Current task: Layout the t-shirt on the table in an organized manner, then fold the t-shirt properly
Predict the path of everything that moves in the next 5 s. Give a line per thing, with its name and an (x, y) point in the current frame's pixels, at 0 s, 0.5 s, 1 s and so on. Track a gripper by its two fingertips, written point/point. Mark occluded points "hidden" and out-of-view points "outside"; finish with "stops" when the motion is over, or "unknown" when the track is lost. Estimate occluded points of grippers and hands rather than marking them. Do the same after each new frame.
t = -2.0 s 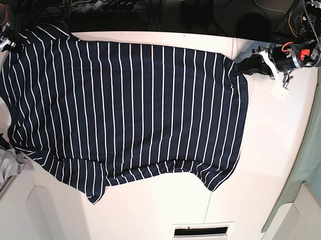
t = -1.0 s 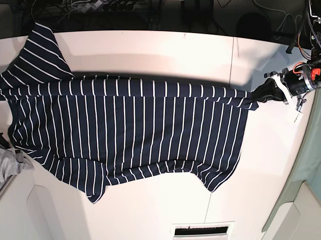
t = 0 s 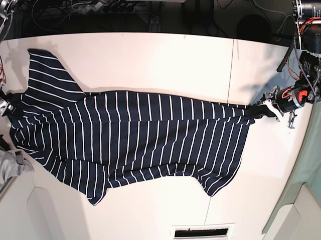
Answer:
navy striped t-shirt: (119, 133) (119, 133) (120, 134) (122, 135) (124, 137) (125, 138) (125, 138) (125, 138) (125, 138) (127, 138) (130, 124)
robot's left gripper: (250, 117)/(249, 117) (244, 109)/(243, 109) (242, 107)/(241, 107) (244, 108)/(243, 108) (247, 114)/(247, 114) (258, 125)/(251, 125) (253, 118)/(244, 120) (247, 109)/(238, 109) (230, 119)/(220, 120) (228, 126)/(227, 127) (245, 108)/(244, 108)
robot's right gripper: (19, 119)/(12, 113) (29, 72)/(22, 67) (44, 71)/(43, 71) (33, 114)/(33, 113) (36, 141)/(35, 141) (22, 128)/(13, 122) (10, 93)/(4, 85) (30, 103)/(24, 94) (30, 111)/(24, 102) (41, 113)/(41, 113) (36, 98)/(36, 98)

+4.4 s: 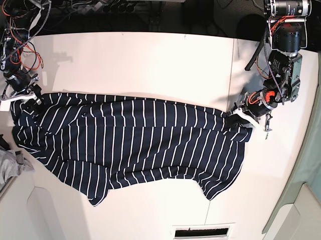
navy striped t-shirt: (126, 140) (129, 127) (132, 113) (135, 101) stops
robot's left gripper: (228, 126)/(226, 127) (244, 113)/(242, 113) (248, 88)/(247, 88) (247, 76)/(237, 73) (256, 95)/(245, 90) (257, 99)/(246, 94) stops
robot's right gripper: (38, 112)/(37, 111) (39, 104)/(39, 103) (32, 73)/(31, 73) (31, 71)/(25, 68) (7, 94)/outside (78, 137)/(67, 140) (119, 141)/(107, 147) (109, 141)/(99, 145) (113, 140)/(102, 144) (104, 144)/(104, 144) (119, 155)/(107, 159)

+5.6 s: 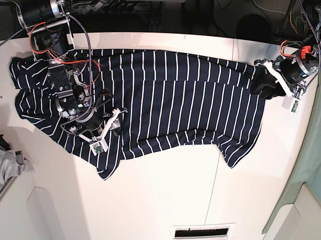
navy striped t-shirt: (135, 101) (138, 102) (138, 102) (138, 102) (138, 103) (135, 106) (134, 109) (134, 112) stops
robot's right gripper: (118, 138)/(103, 143) (124, 139)/(112, 143) (117, 142)/(117, 142) (117, 162)/(117, 162) (120, 139)/(107, 145) (111, 142)/(110, 143) (109, 156)/(108, 156) (111, 158)/(106, 160) (98, 161)/(93, 162) (111, 147)/(96, 150) (109, 156)/(94, 159)

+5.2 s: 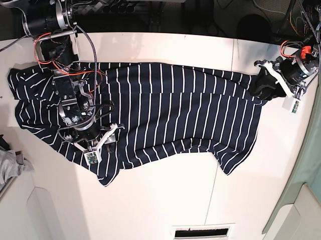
navy striped t-shirt: (134, 113) (134, 113) (134, 113) (133, 113) (131, 113) (128, 114) (126, 115) stops
robot's left gripper: (257, 100)/(246, 96) (257, 100)/(246, 96) (257, 100)/(246, 96) (257, 100)/(246, 96) (257, 101)/(246, 96) (257, 101)/(246, 96) (233, 125)/(222, 121) (211, 126)/(201, 123) (219, 127)/(209, 125) (223, 127)/(213, 125) (224, 127)/(213, 125)
robot's right gripper: (110, 155)/(95, 158) (108, 157)/(97, 159) (108, 155)/(105, 156) (127, 156)/(109, 159) (112, 150)/(94, 153) (111, 151)/(92, 153) (104, 150)/(99, 151) (107, 150)/(102, 151) (110, 150)/(98, 152) (99, 151)/(88, 153) (86, 155)/(75, 156)

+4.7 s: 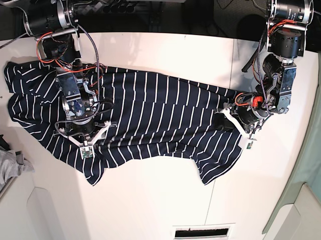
navy striped t-shirt: (126, 116) (127, 117) (127, 117) (127, 117) (127, 117) (127, 117) (128, 117) (128, 116) (129, 111) (129, 106) (129, 106)
robot's left gripper: (223, 127)/(213, 125) (224, 127)/(214, 125) (229, 131)/(218, 128) (258, 167)/(247, 167) (242, 152)/(231, 153) (251, 134)/(240, 134) (245, 144)/(233, 143) (240, 134)/(229, 133) (237, 111)/(225, 109) (236, 115)/(224, 112) (253, 149)/(241, 148)
robot's right gripper: (93, 152)/(82, 153) (84, 156)/(76, 157) (84, 155)/(84, 155) (92, 143)/(92, 143) (94, 129)/(94, 129) (98, 128)/(97, 129) (98, 129)/(98, 129) (99, 127)/(98, 127) stops

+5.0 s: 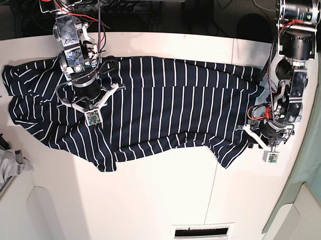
navy striped t-shirt: (129, 106) (129, 106) (130, 109) (131, 111) (129, 105) (129, 101) (129, 98) (129, 98) (129, 98) (129, 98) (132, 100)
robot's left gripper: (253, 149)/(241, 148) (241, 147)/(231, 147) (226, 148)/(225, 148) (241, 159)/(240, 159) (243, 146)/(243, 145) (250, 143)/(246, 141) (253, 145)/(240, 140) (250, 166)/(235, 164) (252, 157)/(238, 157) (231, 153)/(216, 149) (222, 164)/(221, 164)
robot's right gripper: (100, 125)/(100, 125) (103, 124)/(102, 124) (102, 123)/(102, 123) (66, 150)/(66, 151) (11, 141)/(11, 141) (10, 111)/(10, 111) (21, 97)/(21, 97) (29, 94)/(19, 93) (32, 90)/(22, 89) stops

